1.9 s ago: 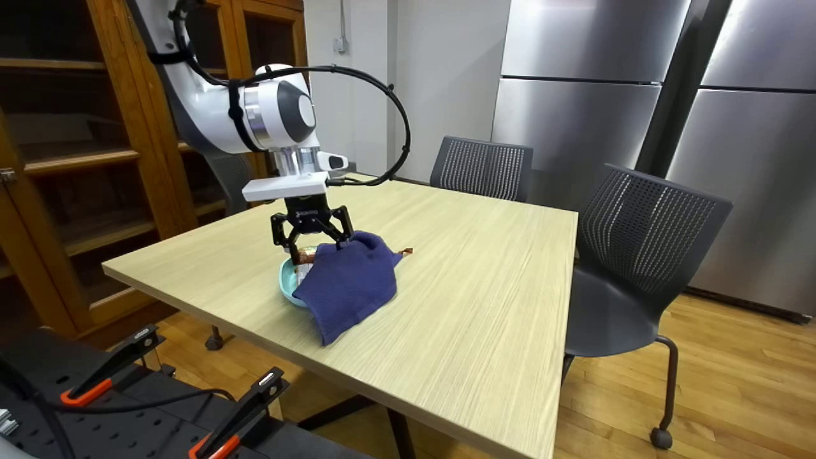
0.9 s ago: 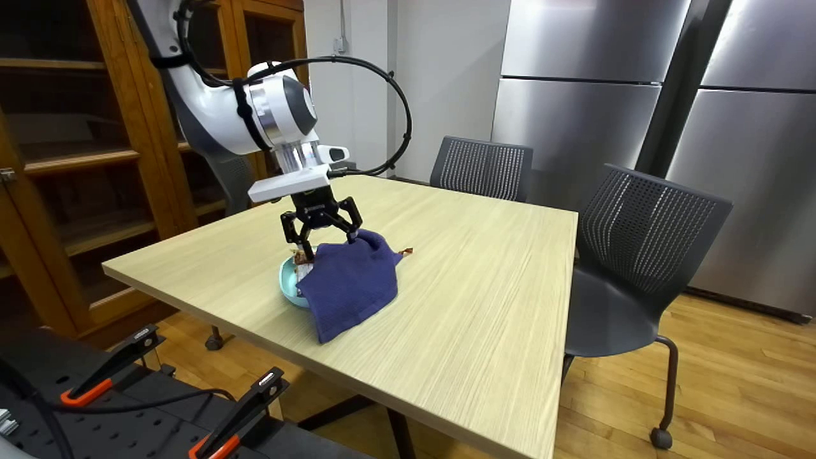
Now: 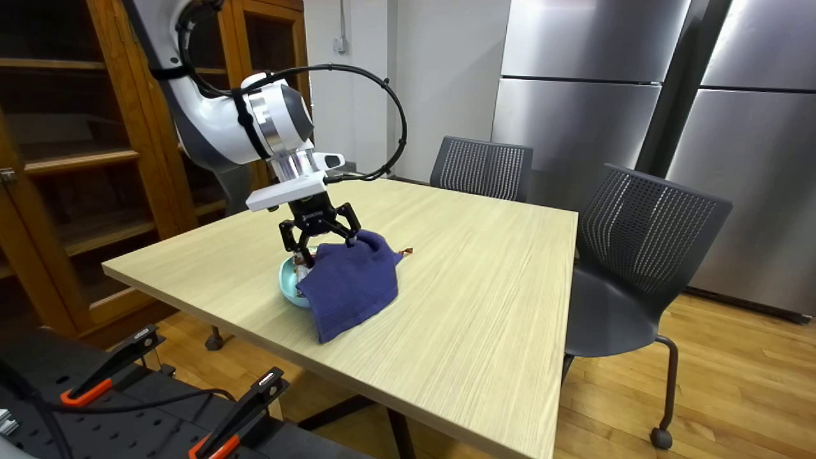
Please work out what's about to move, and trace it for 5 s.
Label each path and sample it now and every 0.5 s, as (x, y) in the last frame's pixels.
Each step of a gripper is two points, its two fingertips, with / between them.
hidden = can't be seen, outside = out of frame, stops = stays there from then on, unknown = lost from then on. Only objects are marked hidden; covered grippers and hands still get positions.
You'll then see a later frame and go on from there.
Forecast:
dark blue towel: (349, 280) (349, 280) (349, 282) (347, 282) (343, 283) (337, 283) (331, 283) (327, 283) (325, 284) stops
brown wrapped snack bar: (390, 258) (390, 258) (390, 258) (390, 258) (387, 258) (380, 258) (372, 259) (366, 259) stops
gripper: (352, 255)/(312, 266) (348, 260)/(320, 268) (340, 267)/(330, 270) (330, 266)/(328, 266) (321, 255)/(319, 256) (308, 248)/(307, 248) (288, 246)/(286, 246) (273, 248)/(271, 248) (273, 250)/(272, 250) (264, 261)/(262, 261) (257, 270)/(256, 270)

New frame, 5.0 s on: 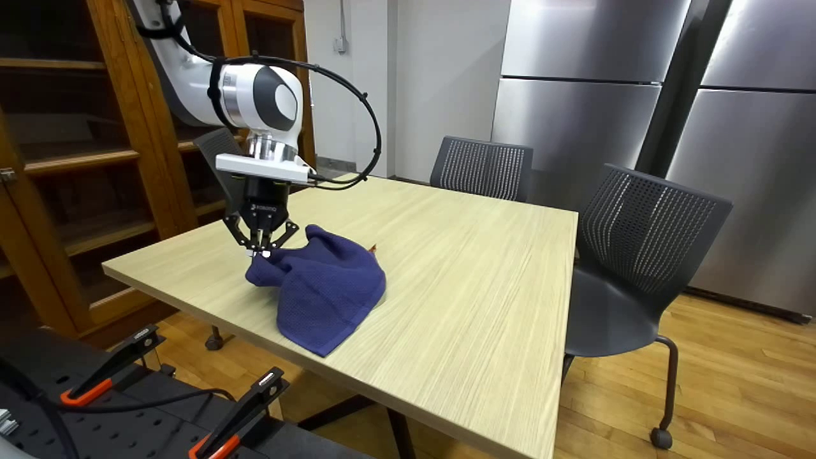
gripper: (257, 270)/(256, 270) (251, 273)/(249, 273) (248, 273)/(246, 272) (243, 269)/(241, 268) (242, 268)/(240, 268) (270, 255)/(242, 252) (301, 236)/(258, 230) (315, 221)/(273, 214) (330, 211)/(289, 203) (347, 199)/(307, 190) (352, 190)/(314, 178)

